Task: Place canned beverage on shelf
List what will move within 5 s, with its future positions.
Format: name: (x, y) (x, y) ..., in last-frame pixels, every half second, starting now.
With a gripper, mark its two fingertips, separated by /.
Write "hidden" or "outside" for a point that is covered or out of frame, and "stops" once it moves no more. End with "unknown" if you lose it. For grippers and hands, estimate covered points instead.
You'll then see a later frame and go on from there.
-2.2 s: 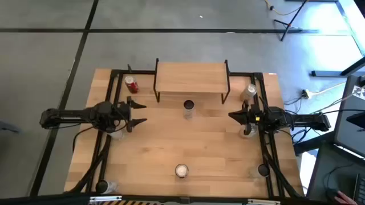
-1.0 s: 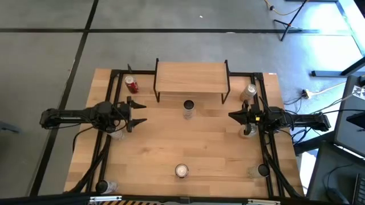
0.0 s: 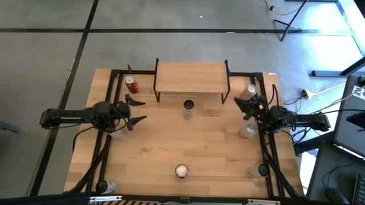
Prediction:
tall white can with black lid: (189, 109) (189, 109) (189, 109) (189, 109) (189, 109) (189, 109) (189, 109) (189, 109) (188, 109) (193, 98) (208, 73)
robot's left gripper: (146, 104)/(147, 116) (129, 84)/(131, 95) (141, 90)/(143, 101) (147, 90)/(149, 101) stops
robot's right gripper: (235, 98)/(235, 98) (239, 94)/(239, 93) (231, 95)/(232, 94) (208, 92)/(208, 92) (192, 94)/(196, 86) (187, 99)/(193, 87) (183, 107)/(188, 96) (184, 111)/(190, 101) (185, 111)/(188, 104) (185, 100)/(188, 92) (205, 72)/(210, 65)

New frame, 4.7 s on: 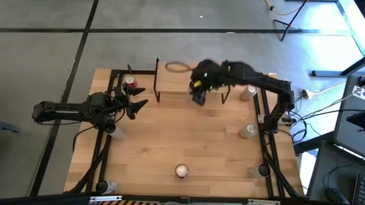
tall white can with black lid: (196, 91) (215, 65) (223, 55) (222, 59) stops
robot's left gripper: (146, 89)/(149, 100) (146, 89)/(149, 100) (145, 88)/(148, 98) (144, 86)/(148, 96) (144, 86)/(148, 96) (144, 86)/(148, 96) (142, 84)/(147, 93) (151, 92)/(152, 104) (161, 109)/(161, 122) (168, 117)/(168, 132) (163, 141)/(156, 156)
robot's right gripper: (192, 89)/(195, 82) (212, 62)/(217, 56) (219, 52)/(225, 47) (218, 58)/(223, 53) (217, 59)/(223, 53) (220, 57)/(227, 50) (219, 55)/(226, 46) (203, 88)/(206, 76) (204, 121)/(205, 109) (205, 134)/(204, 122) (206, 138)/(205, 126)

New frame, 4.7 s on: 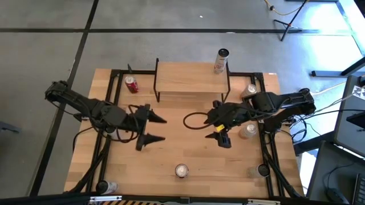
tall silver can with black lid: (107, 187) (107, 187) (107, 187) (107, 187) (107, 187) (107, 187) (107, 186) (119, 178) (146, 156) (170, 138) (185, 132)
robot's left gripper: (167, 124)/(165, 139) (156, 155)/(146, 169) (159, 147)/(154, 161) (119, 169)/(124, 179) (97, 181)/(106, 190) (99, 184)/(109, 194) (99, 184)/(105, 192) (110, 174)/(115, 182) (139, 150)/(142, 158) (164, 129)/(167, 138) (180, 127)/(181, 136)
robot's right gripper: (205, 136)/(205, 124) (206, 138)/(205, 125) (205, 139)/(204, 126) (203, 139)/(202, 126) (201, 140)/(200, 127) (201, 140)/(200, 127) (201, 140)/(200, 127) (209, 147)/(208, 135) (221, 145)/(221, 132) (221, 138)/(223, 126) (205, 132)/(207, 125)

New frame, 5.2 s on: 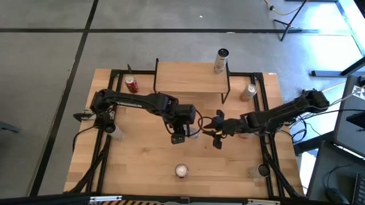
tall silver can with black lid: (190, 132) (190, 131) (190, 130) (188, 132) (187, 133) (187, 133) (187, 133) (187, 133) (187, 133) (189, 130) (199, 111)
robot's left gripper: (183, 127)/(184, 136) (188, 125)/(189, 134) (193, 123)/(194, 132) (190, 126)/(191, 135) (191, 126)/(192, 135) (191, 125)/(193, 136) (185, 121)/(187, 134) (162, 124)/(165, 136) (162, 127)/(165, 140) (162, 127)/(165, 139) (157, 113)/(159, 125)
robot's right gripper: (202, 132)/(203, 128) (198, 133)/(198, 133) (197, 135)/(197, 135) (204, 136)/(204, 136) (204, 136)/(204, 136) (203, 137)/(204, 133) (193, 135)/(196, 123) (187, 133)/(192, 119) (183, 138)/(187, 124) (182, 136)/(185, 127) (194, 109)/(197, 102)

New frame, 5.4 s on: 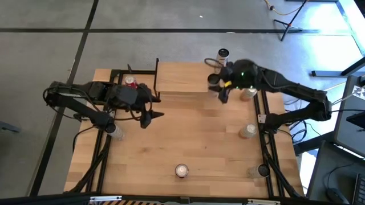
tall silver can with black lid: (213, 85) (221, 77) stops
robot's left gripper: (162, 102)/(164, 114) (162, 96)/(167, 106) (162, 95)/(167, 105) (162, 95)/(167, 105) (162, 95)/(167, 106) (163, 95)/(167, 108) (169, 107)/(170, 120) (170, 130)/(173, 142) (170, 141)/(174, 153) stops
robot's right gripper: (209, 87)/(212, 78) (218, 77)/(219, 69) (220, 76)/(221, 69) (219, 77)/(221, 67) (224, 72)/(226, 61) (227, 80)/(228, 69) (226, 122)/(228, 110) (249, 155)/(250, 141) (261, 167)/(263, 153) (261, 172)/(265, 159) (261, 174)/(266, 162)

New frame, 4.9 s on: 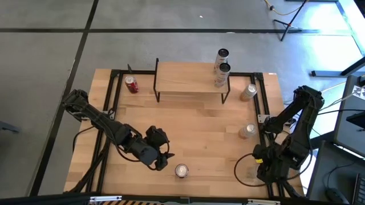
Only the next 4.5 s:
pale green can with black lid: (258, 171) (258, 171) (258, 171) (259, 171) (254, 169) (241, 162) (229, 155) (210, 143) (208, 137) (208, 134)
robot's left gripper: (170, 142)/(174, 154) (170, 141)/(175, 153) (170, 141)/(175, 153) (170, 141)/(175, 153) (170, 141)/(175, 153) (170, 143)/(174, 154) (162, 133)/(164, 146) (158, 128)/(159, 141) (165, 125)/(167, 137) (168, 121)/(169, 132)
robot's right gripper: (260, 173)/(265, 161) (259, 176)/(264, 164) (263, 177)/(268, 164) (258, 176)/(264, 163) (258, 175)/(264, 162) (260, 174)/(264, 165) (235, 161)/(238, 151) (214, 146)/(216, 138) (209, 139)/(213, 132) (207, 137)/(212, 127)

